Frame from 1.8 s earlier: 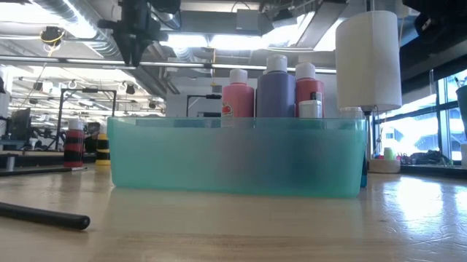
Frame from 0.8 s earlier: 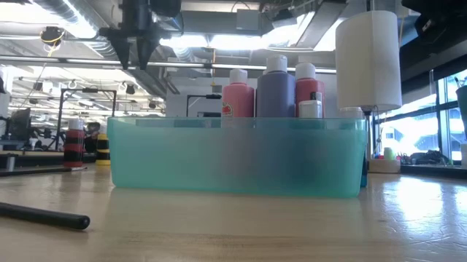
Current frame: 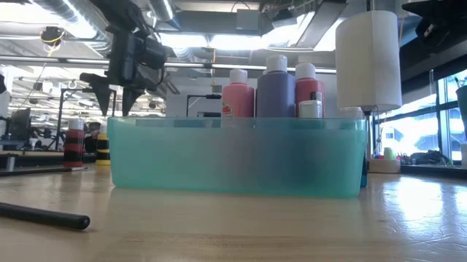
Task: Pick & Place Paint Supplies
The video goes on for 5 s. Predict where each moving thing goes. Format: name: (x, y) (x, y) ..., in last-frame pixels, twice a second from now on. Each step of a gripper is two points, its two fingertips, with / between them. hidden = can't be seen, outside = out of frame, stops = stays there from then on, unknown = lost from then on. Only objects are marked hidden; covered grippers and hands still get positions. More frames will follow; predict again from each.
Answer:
yellow paint bottle with black stripes: (104, 146) (104, 146) (104, 146) (104, 146) (104, 146) (104, 146) (104, 146) (104, 146) (104, 145) (107, 133) (142, 82)
robot's left gripper: (105, 114)/(123, 117) (102, 114)/(121, 117) (101, 115)/(120, 117) (94, 131)/(113, 133) (100, 132)/(120, 134) (100, 137)/(120, 139) (99, 137)/(119, 140) (100, 137)/(119, 140) (103, 138)/(114, 139) (102, 133)/(113, 135) (137, 80)/(146, 78)
robot's right gripper: outside/(403, 6) (409, 1)/(403, 11) (410, 0)/(404, 10) (410, 1)/(404, 11) (408, 3)/(402, 13) stops

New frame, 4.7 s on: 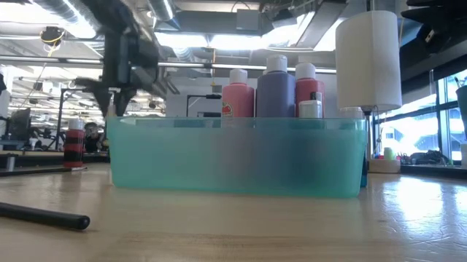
yellow paint bottle with black stripes: (109, 125) (164, 52) (188, 21) (187, 24) (200, 72) (209, 100) (214, 117) (208, 122) (200, 131) (199, 139) (203, 143)
robot's left gripper: (108, 119)/(118, 120) (158, 55)/(167, 51) (182, 20)/(188, 10) (180, 18)/(182, 5) (200, 70)/(205, 61) (212, 91)/(217, 86) (206, 103)/(214, 97) (204, 103)/(217, 98) (192, 115)/(207, 112) (187, 135)/(202, 135) (182, 142)/(204, 142)
robot's right gripper: (408, 4)/(403, 13) (406, 7)/(401, 16) (403, 10)/(398, 18) (403, 10)/(398, 19) (404, 23)/(400, 31) (411, 24)/(406, 32) stops

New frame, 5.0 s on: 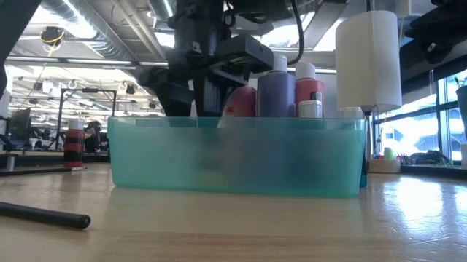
robot's left gripper: (182, 142)/(204, 142) (181, 139)/(204, 139) (179, 111)/(202, 106) (172, 39)/(191, 25) (196, 61)/(210, 54) (185, 99)/(199, 99) (188, 136)/(202, 136) (191, 149)/(206, 148) (191, 157)/(207, 156) (193, 157)/(208, 156) (192, 162)/(207, 161)
robot's right gripper: (411, 25)/(406, 33) (411, 25)/(406, 33) (411, 25)/(406, 33) (412, 27)/(407, 35) (413, 29)/(408, 37) (412, 30)/(407, 38) (408, 36)/(405, 44) stops

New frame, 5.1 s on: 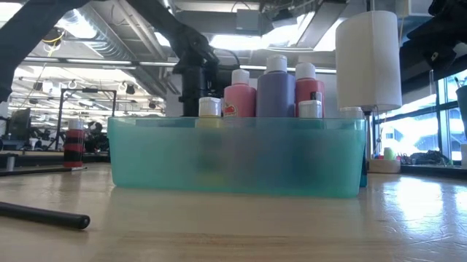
black paintbrush: hidden hidden hidden hidden hidden hidden (192, 25) (220, 4) (254, 4) (273, 5) (285, 10)
robot's left gripper: (191, 164)/(207, 164) (188, 171)/(204, 171) (186, 174)/(201, 175) (190, 174)/(193, 175) (183, 169)/(183, 169) (189, 120)/(189, 120) (232, 3)/(232, 3) outside outside outside outside
robot's right gripper: (408, 36)/(404, 44) (408, 36)/(404, 44) (408, 36)/(404, 44) (408, 36)/(404, 44) (408, 36)/(404, 44) (408, 36)/(404, 44) outside outside outside outside outside

